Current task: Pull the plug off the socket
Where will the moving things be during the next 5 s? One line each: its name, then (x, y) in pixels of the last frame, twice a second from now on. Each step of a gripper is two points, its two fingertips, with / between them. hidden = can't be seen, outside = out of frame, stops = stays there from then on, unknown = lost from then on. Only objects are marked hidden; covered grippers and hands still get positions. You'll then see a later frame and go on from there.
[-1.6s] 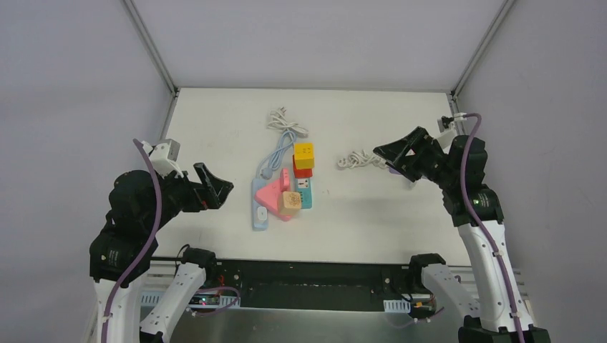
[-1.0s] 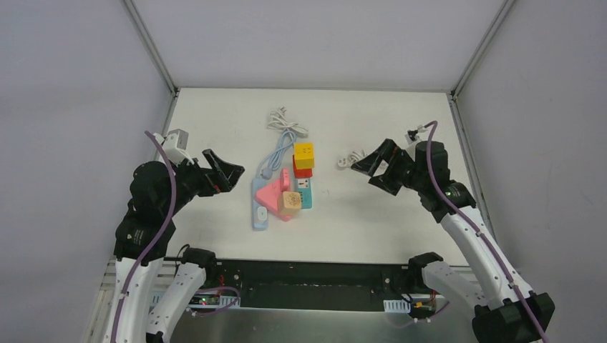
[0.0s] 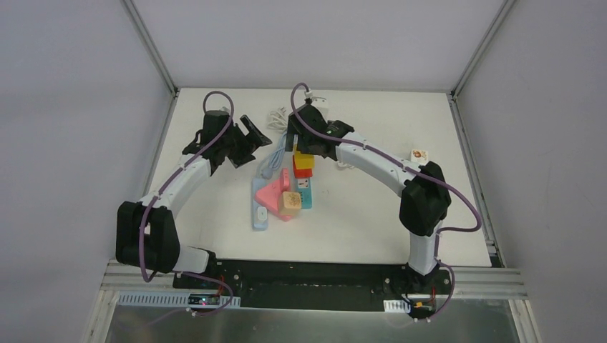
yellow cube plug: (303, 155) (305, 155) (306, 155) (307, 155) (308, 154) (312, 155) (320, 158) (332, 165) (338, 167) stops
red cube plug: (303, 167) (303, 167) (304, 167) (305, 167) (306, 166) (308, 166) (317, 169) (330, 175) (334, 176) stops
teal power strip: (303, 185) (304, 185) (304, 185) (305, 185) (306, 185) (308, 185) (317, 188) (330, 194) (334, 196) stops
robot's left gripper: (254, 155)/(270, 140) (281, 157)/(292, 147) (289, 162)/(295, 157) (292, 161)/(295, 158) (293, 161)/(298, 158) (296, 160)/(299, 158) (305, 165)/(309, 163) (318, 177)/(325, 174) (320, 178)/(327, 174) (326, 178)/(329, 176) (326, 179)/(330, 177)
robot's right gripper: (293, 145)/(318, 147) (299, 150)/(317, 151) (297, 151)/(318, 152) (297, 155)/(315, 155) (298, 154)/(316, 154) (300, 153)/(318, 154) (307, 157)/(325, 157) (321, 166)/(344, 166) (328, 166)/(346, 166) stops

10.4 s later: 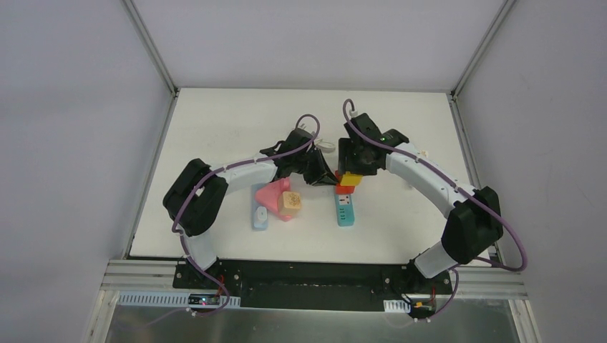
yellow cube plug: (353, 172) (352, 173) (349, 173) (348, 173) (336, 161) (367, 153) (379, 178) (390, 201) (395, 207) stops
robot's left gripper: (333, 184)/(335, 183) (333, 184)/(334, 183) (332, 185)/(333, 184) (332, 185)/(333, 184) (334, 184)/(335, 184) (329, 183)/(340, 179) (305, 171)/(325, 168) (257, 163)/(278, 160) (254, 165)/(276, 162) (250, 171)/(272, 168) (283, 181)/(301, 177)
robot's right gripper: (340, 173)/(358, 173) (339, 173)/(357, 173) (338, 173)/(355, 173) (337, 174)/(355, 173) (327, 157)/(344, 159) (360, 146)/(378, 151) (376, 174)/(392, 183) (385, 194)/(397, 207) (392, 193)/(411, 215) (385, 177)/(406, 194) (333, 175)/(359, 180)

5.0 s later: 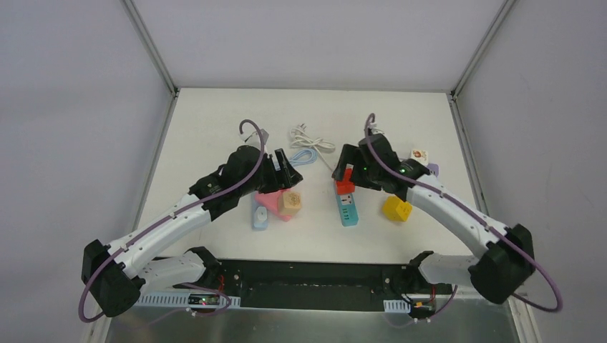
robot's left gripper: (283, 180)/(301, 176) (286, 186)/(304, 182) (307, 193)/(322, 189) (326, 203)/(338, 199) (327, 206)/(338, 202) (332, 210)/(338, 208) (329, 211)/(339, 207) (335, 210)/(339, 209) (334, 212)/(338, 211) (335, 211)/(337, 210) (326, 195)/(337, 194)
robot's right gripper: (335, 175)/(360, 181) (331, 177)/(354, 178) (337, 174)/(354, 178) (338, 178)/(363, 185) (340, 179)/(357, 185) (337, 178)/(360, 184) (337, 181)/(354, 183) (338, 180)/(355, 183) (337, 181)/(354, 183) (337, 179)/(354, 181) (368, 175)/(384, 182)

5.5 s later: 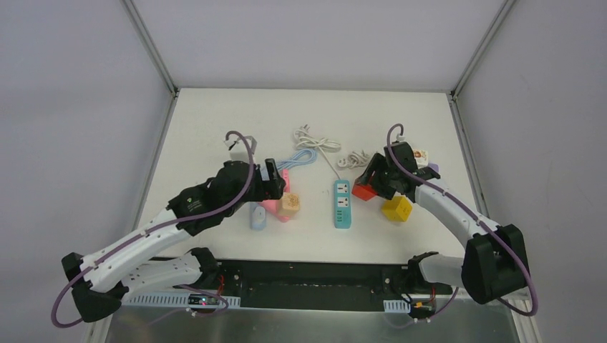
pink triangular socket: (277, 198) (277, 198) (277, 198) (277, 198) (277, 198) (278, 198) (289, 199) (293, 199) (285, 199) stops
beige cube plug: (289, 204) (289, 204) (289, 204) (289, 204) (289, 204) (291, 204) (303, 205) (308, 205) (298, 206) (293, 206) (292, 205)
light blue power strip: (258, 204) (258, 204) (258, 204) (258, 204) (258, 204) (259, 204) (271, 206) (277, 207) (267, 207) (262, 206) (262, 205)
robot's left gripper: (257, 180)/(284, 181) (230, 185)/(260, 182) (228, 193)/(256, 185) (239, 199)/(264, 189) (238, 204)/(263, 193) (238, 205)/(263, 195) (246, 207)/(271, 198) (257, 207)/(281, 197) (260, 208)/(283, 199) (256, 206)/(272, 201) (256, 206)/(272, 200)
robot's right gripper: (358, 182)/(372, 191) (353, 179)/(372, 190) (362, 173)/(384, 185) (345, 170)/(364, 179) (294, 189)/(317, 194) (280, 199)/(299, 200) (291, 199)/(307, 200) (297, 198)/(321, 199) (289, 206)/(305, 206) (282, 205)/(298, 206) (281, 205)/(297, 205)

